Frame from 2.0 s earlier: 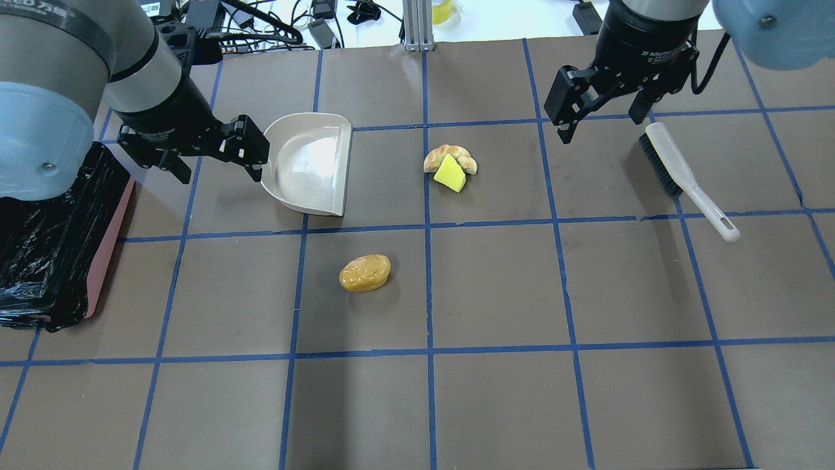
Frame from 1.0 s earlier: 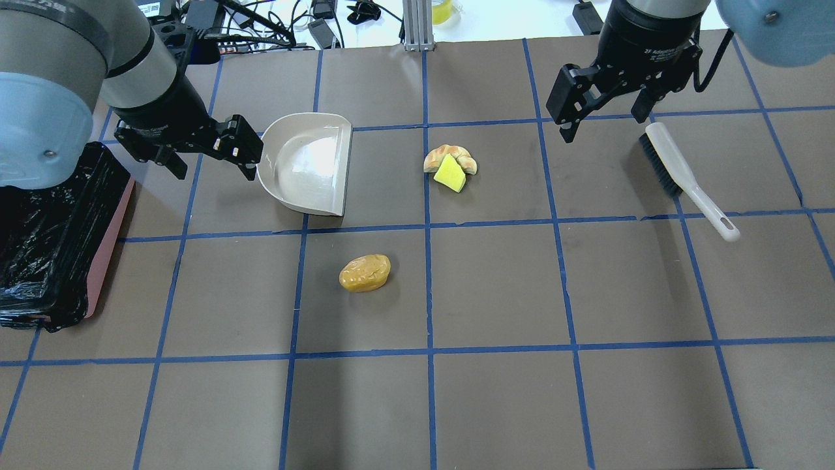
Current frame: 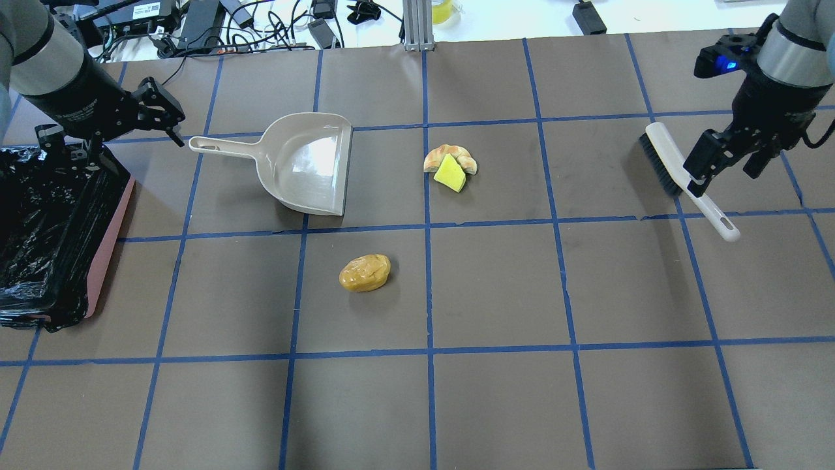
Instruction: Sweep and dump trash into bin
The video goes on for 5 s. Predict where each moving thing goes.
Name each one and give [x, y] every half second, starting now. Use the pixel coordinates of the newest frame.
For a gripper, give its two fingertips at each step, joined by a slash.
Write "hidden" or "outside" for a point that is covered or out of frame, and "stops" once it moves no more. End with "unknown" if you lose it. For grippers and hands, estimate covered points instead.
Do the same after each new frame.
white hand brush with black bristles: [684, 176] [684, 176] [684, 176] [684, 176] [684, 176] [684, 176] [684, 176] [682, 175] [675, 171] [669, 166] [641, 159]
robot's left gripper: [121, 174]/[180, 144] [142, 160]/[176, 114] [179, 142]/[195, 98] [217, 148]/[230, 109] [219, 152]/[232, 114] [217, 144]/[231, 105] [219, 152]/[232, 113] [227, 164]/[239, 127] [227, 167]/[239, 132] [232, 161]/[237, 145] [228, 141]/[232, 126]
robot's right gripper: [695, 193]/[748, 176] [713, 222]/[760, 204] [709, 233]/[751, 218] [703, 236]/[745, 224] [701, 238]/[738, 228] [708, 231]/[735, 224] [711, 227]/[734, 220] [710, 230]/[732, 224] [712, 232]/[728, 228] [713, 233]/[727, 229] [669, 216]/[685, 212]

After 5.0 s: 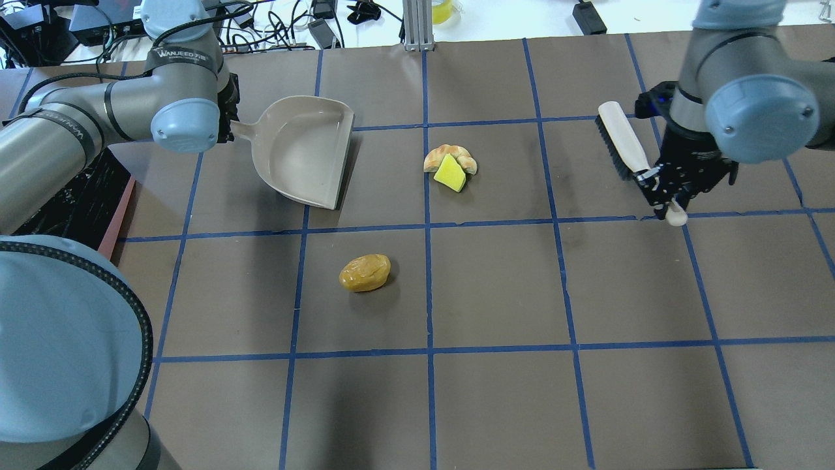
beige dustpan: [292, 148] [326, 144] [333, 159] [341, 155] [348, 152] [344, 152] [333, 153] stops
white hand brush with black bristles: [635, 158] [555, 167] [527, 176] [497, 180] [467, 181] [453, 179] [450, 178] [447, 175] [423, 170] [392, 163] [398, 162]
croissant: [450, 158] [450, 158] [450, 158] [448, 157] [438, 154] [425, 149] [421, 148] [415, 146] [393, 136] [364, 126] [352, 129]
yellow sponge piece: [450, 174] [450, 174] [450, 174] [449, 173] [441, 172] [429, 172] [426, 171] [420, 170] [388, 162] [331, 149] [329, 148]
robot's left gripper: [230, 140]/[234, 126] [266, 138]/[269, 124] [270, 155]/[273, 142] [282, 160]/[283, 147] [288, 157]/[289, 144] [289, 156]/[290, 143] [273, 153]/[275, 140] [265, 153]/[267, 140] [268, 152]/[270, 139] [274, 149]/[275, 136] [275, 149]/[276, 136]
robot's right gripper: [662, 217]/[678, 213] [563, 229]/[580, 226] [525, 240]/[541, 240] [493, 251]/[508, 252] [455, 247]/[470, 247] [445, 245]/[460, 245] [444, 244]/[459, 244] [442, 240]/[457, 240] [422, 235]/[436, 235] [382, 223]/[396, 224] [392, 218]/[407, 218]

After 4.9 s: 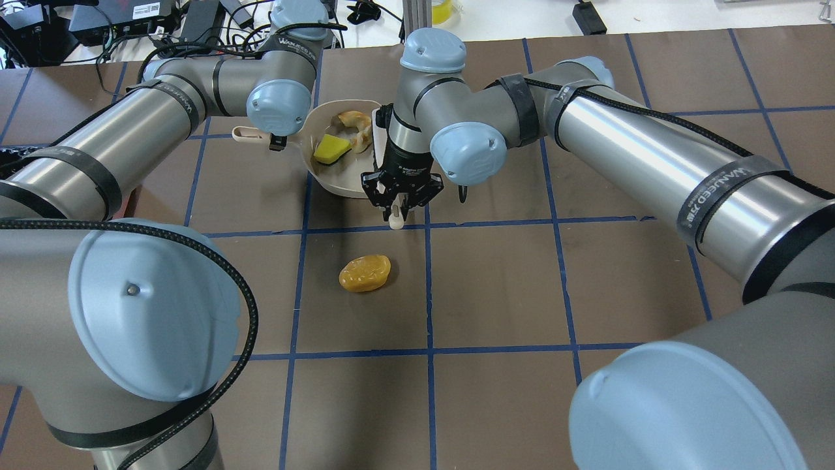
beige dustpan: [333, 148] [323, 147] [311, 148] [274, 199] [254, 240] [265, 248] [276, 245] [286, 245] stops
white hand brush with black bristles: [389, 158] [431, 176] [470, 196] [452, 259] [432, 304] [410, 306] [393, 300] [381, 293] [364, 282] [346, 270] [335, 260]
croissant: [354, 129] [348, 130] [340, 133] [308, 182] [289, 220] [294, 227] [301, 223] [309, 223] hidden hidden hidden
yellow sponge piece: [331, 149] [320, 147] [308, 147] [273, 190] [254, 227] [262, 236] [271, 234] [281, 233] stops
golden potato: [365, 273] [365, 273] [365, 273] [365, 273] [365, 273] hidden hidden hidden hidden hidden [306, 263]
robot's left gripper: [274, 149]/[276, 136] [277, 145]/[279, 132] [244, 147]/[248, 134] [185, 179]/[193, 165] [181, 237]/[188, 222] [192, 254]/[195, 238] [205, 249]/[207, 233] [215, 252]/[217, 236] stops
robot's right gripper: [387, 218]/[402, 218] [422, 225]/[438, 224] [464, 277]/[482, 278] [449, 346]/[467, 351] [412, 373]/[428, 378] [381, 371]/[397, 377] [362, 362]/[378, 368] [357, 358]/[372, 364] [342, 347]/[357, 352] [315, 324]/[330, 328] [316, 320]/[331, 322]

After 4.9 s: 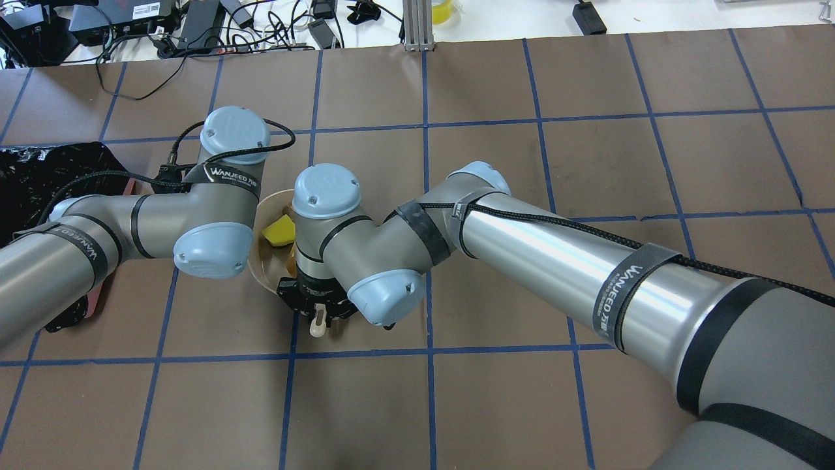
beige dustpan: [287, 245] [290, 242] [293, 238] [296, 234] [294, 216] [291, 198] [239, 161] [150, 151] [61, 142] [28, 148] [7, 152]
white hand brush with black bristles: [333, 261] [345, 254] [358, 248] [366, 244] [440, 193] [518, 139] [587, 133] [628, 147] [669, 162] [674, 165] [675, 166]
croissant: hidden hidden hidden hidden hidden [320, 171] [267, 136] [180, 130] [93, 123] [53, 128] [23, 131]
yellow sponge piece: [282, 231] [287, 228] [292, 226] [296, 222] [293, 206] [290, 188] [235, 153] [148, 143] [61, 134] [25, 134] [1, 134]
golden potato: [304, 264] [314, 260] [325, 256] [331, 252] [328, 230] [325, 206] [255, 171] [150, 172] [46, 174] hidden hidden
robot's left gripper: [217, 249]/[219, 233] [227, 242]/[229, 226] [229, 241]/[231, 225] [232, 240]/[234, 225] [232, 240]/[234, 225] [227, 217]/[229, 202] [186, 174]/[186, 158] [91, 152]/[93, 135] outside outside outside
robot's right gripper: [314, 320]/[328, 323] [341, 315]/[356, 315] [358, 309]/[373, 308] [362, 308]/[377, 307] [425, 257]/[441, 257] [517, 202]/[533, 202] [608, 184]/[625, 184] [662, 198]/[677, 197] [685, 216]/[700, 216] [689, 219]/[704, 219] [684, 219]/[713, 218]

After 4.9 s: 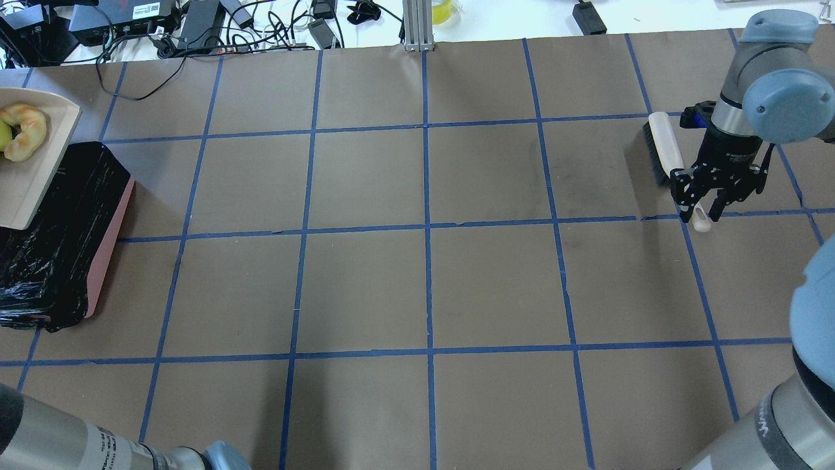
beige dustpan: [8, 154] [6, 146] [4, 132] [4, 108] [4, 100] [8, 92] [65, 86] [139, 99] [210, 124] [276, 148] [282, 148]
croissant: [25, 132] [15, 129] [7, 127] [29, 154] [75, 191] [80, 185] stops
yellow sponge piece: [1, 134] hidden hidden hidden [28, 192] [33, 208] [33, 208] [33, 208] [33, 208] [33, 208] hidden
golden potato: hidden hidden hidden [42, 250] [40, 269] [47, 264] [48, 264] hidden hidden hidden hidden
robot's left gripper: outside outside outside outside outside outside outside [102, 87]/[111, 71] [179, 136]/[184, 122] [215, 153]/[219, 140] [222, 153]/[226, 140]
robot's right gripper: [688, 220]/[708, 219] [679, 207]/[729, 205] [700, 150]/[762, 143] [674, 129]/[746, 120] [614, 164]/[687, 158] [611, 179]/[684, 172] [611, 179]/[684, 172] [613, 180]/[685, 174] [612, 181]/[685, 174] [606, 172]/[678, 166] [595, 168]/[664, 164]

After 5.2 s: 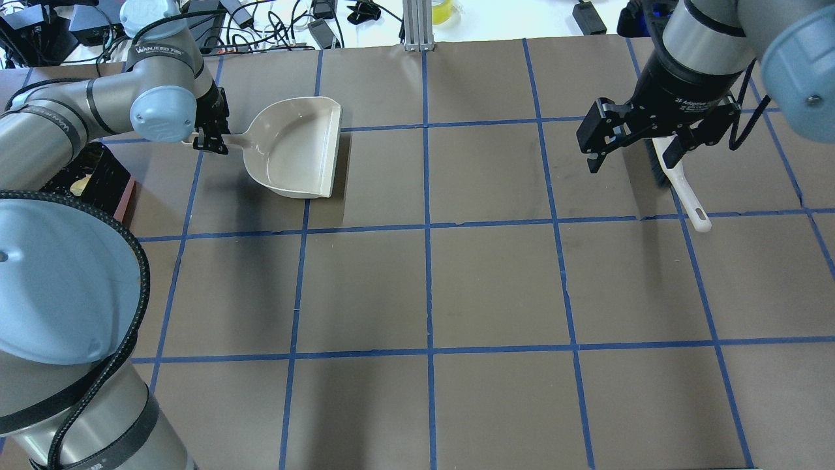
robot's left gripper: [224, 153]/[227, 140] [225, 156]/[228, 142] [224, 160]/[227, 147] [216, 156]/[220, 143] [213, 152]/[217, 138] [214, 153]/[219, 136] [226, 139]/[232, 121] [200, 104]/[218, 91] [132, 94]/[197, 79] [176, 128]/[240, 110] [189, 142]/[253, 129]

